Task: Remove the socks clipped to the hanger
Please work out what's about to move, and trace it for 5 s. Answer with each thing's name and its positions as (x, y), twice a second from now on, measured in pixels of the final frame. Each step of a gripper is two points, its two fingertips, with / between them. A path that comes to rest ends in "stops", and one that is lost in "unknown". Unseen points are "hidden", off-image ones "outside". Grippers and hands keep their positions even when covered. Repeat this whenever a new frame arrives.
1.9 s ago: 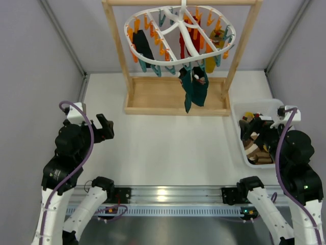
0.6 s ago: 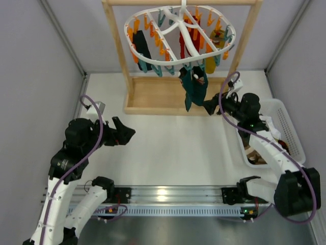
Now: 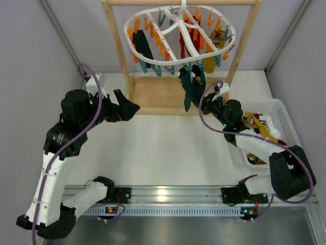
green patterned sock: (198, 87) (189, 95) (189, 100) (188, 100) (184, 102) (181, 105) (181, 129) (215, 119) (244, 113) (251, 117) (252, 123)
dark green sock: (186, 88) (181, 91) (180, 93) (180, 90) (180, 89) (182, 89) (182, 89) (180, 90) (176, 89) (177, 87) (180, 86)
yellow sock: (213, 51) (212, 54) (218, 55) (219, 56) (219, 56) (217, 53) (216, 53) (218, 53) (223, 62) (220, 62) (215, 59)
red socks: (190, 38) (190, 38) (199, 39) (203, 37) (201, 37) (199, 35) (197, 35) (201, 35) (204, 40) (200, 41) (194, 41)
black sock: (143, 48) (141, 46) (147, 45) (148, 43) (147, 43) (148, 42) (145, 43) (147, 41) (150, 42) (147, 45) (143, 48)
robot's left gripper: (122, 107)/(139, 107) (166, 81)/(189, 86) (182, 66)/(205, 72) (184, 65)/(202, 69) (184, 67)/(202, 70) (191, 68)/(200, 70) (192, 68)/(198, 69) (189, 78)/(206, 82) (180, 99)/(199, 107) (148, 113)/(167, 120) (118, 117)/(140, 119)
robot's right gripper: (197, 98)/(197, 98) (186, 111)/(186, 110) (183, 113)/(183, 113) (182, 114)/(182, 114) (178, 116)/(178, 116) (174, 120)/(174, 120) (177, 125)/(177, 125) (209, 113)/(209, 113) (250, 103)/(250, 103) (247, 104)/(263, 114) (189, 112)/(203, 111)

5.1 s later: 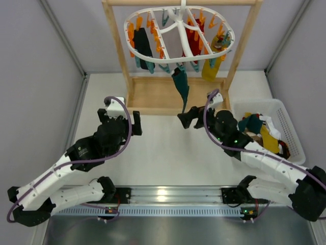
dark green sock: (181, 86) (178, 86) (177, 86) (177, 89) (180, 91) (178, 93) (179, 96) (192, 115) (240, 117) (263, 122) (271, 127)
yellow sock: (214, 59) (216, 56) (216, 58) (217, 57) (216, 57) (217, 55) (217, 52) (223, 58) (217, 57) stops
red socks: (193, 41) (197, 40) (199, 39) (198, 40) (198, 40) (199, 38) (198, 35) (204, 36) (199, 40) (193, 40) (195, 41)
black sock: (143, 48) (146, 45) (147, 45) (147, 45) (146, 44) (146, 42) (145, 42) (149, 40) (145, 44) stops
robot's left gripper: (117, 117)/(139, 118) (121, 117)/(142, 119) (128, 101)/(150, 101) (159, 71)/(183, 72) (170, 68)/(192, 70) (173, 67)/(186, 68) (177, 68)/(182, 68) (178, 68)/(183, 69) (171, 79)/(190, 82) (147, 91)/(168, 96) (131, 104)/(151, 110)
robot's right gripper: (179, 114)/(194, 110) (172, 104)/(185, 100) (177, 100)/(177, 100) (174, 106)/(174, 106) (176, 107)/(176, 107) (174, 109)/(174, 109) (175, 109)/(175, 109) (189, 116)/(189, 116) (242, 108)/(242, 108) (270, 112)/(270, 112) (263, 113)/(273, 123)

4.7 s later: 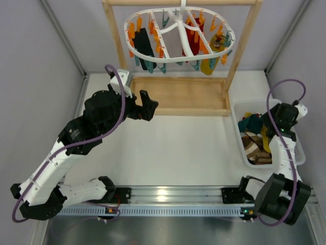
white clip hanger: (179, 36) (180, 36) (181, 35) (181, 35) (186, 36) (188, 36) (182, 36) (180, 35) (184, 36) stops
yellow sock: (213, 55) (219, 60) (219, 58) (218, 58) (226, 65) (229, 71) (222, 67) (221, 62) (227, 67) (226, 68) (225, 70)
red socks: (193, 39) (197, 43) (197, 43) (197, 40) (211, 42) (219, 45) (209, 45) (204, 42) (213, 42) (217, 43) (217, 45)
black sock: (144, 47) (146, 45) (146, 45) (145, 45) (161, 39) (169, 36) (157, 40) (152, 43) (163, 40) (165, 37) (167, 39)
robot's left gripper: (137, 97)/(157, 103) (128, 104)/(149, 110) (144, 76)/(165, 79) (185, 65)/(205, 64) (162, 57)/(182, 52) (145, 52)/(165, 45) (131, 49)/(151, 42) (129, 52)/(149, 45) (123, 51)/(142, 43) (120, 48)/(139, 40) (119, 48)/(138, 40)
robot's right gripper: (266, 116)/(274, 125) (257, 104)/(269, 114) (219, 105)/(232, 107) (222, 108)/(235, 110) (223, 109)/(236, 111) (222, 109)/(235, 111) (221, 100)/(236, 100) (223, 96)/(237, 96) (223, 96)/(238, 96) (225, 91)/(239, 91) (220, 82)/(232, 81)

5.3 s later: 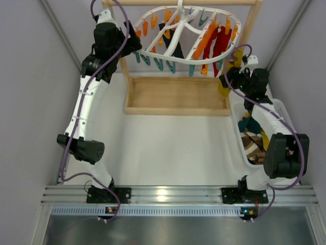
white clip hanger: (187, 36) (185, 36) (179, 36) (181, 37) (180, 38) (181, 38) (182, 37) (181, 38) (179, 38) stops
yellow sock: (229, 72) (224, 74) (213, 79) (209, 83) (206, 86) (210, 87) (219, 88) (211, 89) (196, 84) (186, 83) (174, 85)
red socks: (217, 46) (213, 46) (204, 47) (216, 50) (214, 54) (215, 53) (216, 54) (216, 57) (215, 64) (216, 68) (213, 75)
black sock: (172, 42) (160, 40) (151, 43) (169, 41) (168, 40) (171, 41) (172, 44) (176, 43) (177, 44) (183, 44) (193, 44)
robot's left gripper: (119, 47)/(138, 40) (119, 47)/(138, 40) (109, 47)/(129, 39) (108, 49)/(128, 42) (143, 59)/(167, 59) (147, 63)/(172, 65) (140, 70)/(164, 72) (134, 76)/(158, 77) (125, 77)/(149, 76) (120, 78)/(144, 76) (117, 78)/(142, 76)
robot's right gripper: (220, 77)/(228, 76) (215, 84)/(215, 84) (206, 84)/(206, 84) (199, 92)/(199, 92) (192, 98)/(192, 98) (199, 95)/(199, 95) (211, 95)/(211, 95) (199, 103)/(199, 103) (176, 99)/(176, 99) (162, 96)/(162, 96) (153, 98)/(153, 98)

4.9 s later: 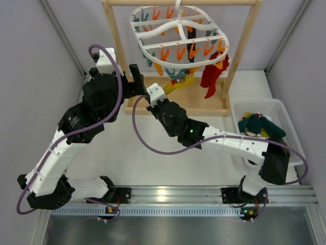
yellow sock: (175, 85) (164, 85) hidden hidden hidden hidden hidden hidden hidden (223, 121) (245, 128)
red socks: (213, 75) (212, 80) (208, 85) (207, 86) (207, 84) (204, 85) (209, 86) (207, 85) (205, 85) (201, 86) (186, 93)
black sock: (192, 44) (201, 43) (211, 45) (212, 45) (209, 43) (208, 43) (213, 44) (210, 44) (210, 42) (211, 43) (219, 62)
robot's left gripper: (117, 78)/(141, 76) (111, 70)/(137, 69) (147, 62)/(172, 69) (153, 67)/(178, 75) (160, 72)/(182, 78) (168, 74)/(185, 79) (165, 73)/(183, 77) (169, 71)/(176, 73) (171, 72)/(176, 73) (160, 74)/(166, 74) (142, 68)/(148, 68)
robot's right gripper: (154, 98)/(154, 98) (144, 98)/(144, 98) (138, 101)/(138, 101) (139, 105)/(139, 105) (142, 104)/(142, 104) (141, 106)/(141, 106) (142, 109)/(142, 109) (142, 111)/(142, 111) (155, 120)/(155, 120) (226, 110)/(226, 110) (259, 116)/(259, 116)

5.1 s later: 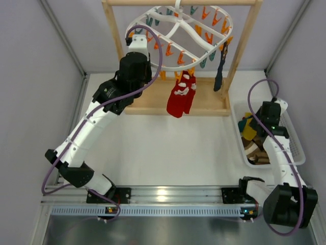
yellow sock: (251, 130) (253, 133) (258, 135) stops
black sock: (221, 67) (219, 62) (220, 65) (220, 63) (220, 65) (219, 65) (219, 64) (219, 65) (217, 63) (214, 60) (213, 59)
robot's left gripper: (141, 68)/(147, 68) (141, 68)/(147, 68) (142, 68)/(147, 68) (142, 68)/(148, 68) (142, 68)/(148, 68) (142, 68)/(148, 68) (143, 68)/(148, 68) (135, 68)/(147, 68) (131, 68)/(152, 68) (140, 72)/(162, 73) (168, 73)/(193, 78)
robot's right gripper: (255, 123)/(262, 126) (243, 105)/(261, 112) (182, 115)/(190, 108) (179, 103)/(188, 97) (180, 103)/(191, 97) (176, 102)/(180, 99) (172, 104)/(176, 100) (173, 107)/(173, 107) (169, 108)/(169, 108) (172, 109)/(172, 109) (168, 115)/(169, 115)

